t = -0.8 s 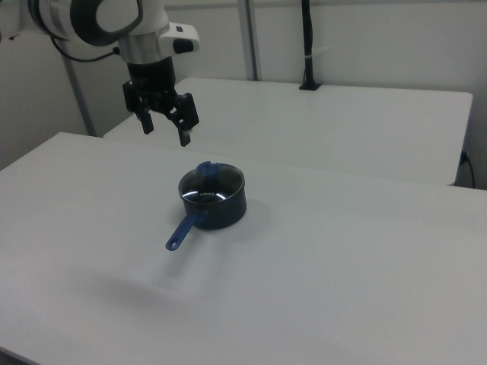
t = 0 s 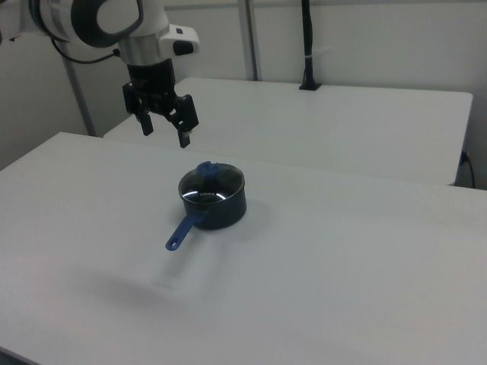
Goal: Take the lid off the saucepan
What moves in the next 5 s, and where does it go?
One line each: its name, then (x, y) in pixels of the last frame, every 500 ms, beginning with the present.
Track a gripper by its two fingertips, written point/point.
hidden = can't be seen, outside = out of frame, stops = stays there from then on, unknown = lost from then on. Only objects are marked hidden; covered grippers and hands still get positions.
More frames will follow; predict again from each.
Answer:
glass lid with blue knob: (212, 182) (212, 182) (212, 182) (211, 182) (211, 182) (210, 182) (214, 198) (222, 234) (231, 271) (233, 285) (232, 287)
gripper: (185, 146)/(151, 135) (204, 148)/(164, 143) (228, 154)/(196, 147) (221, 169)/(196, 159) (219, 172)/(195, 163) (218, 178)/(200, 172) (220, 169)/(204, 163) (247, 188)/(222, 185) (256, 267)/(228, 262) (243, 273)/(218, 268) (249, 272)/(214, 262)

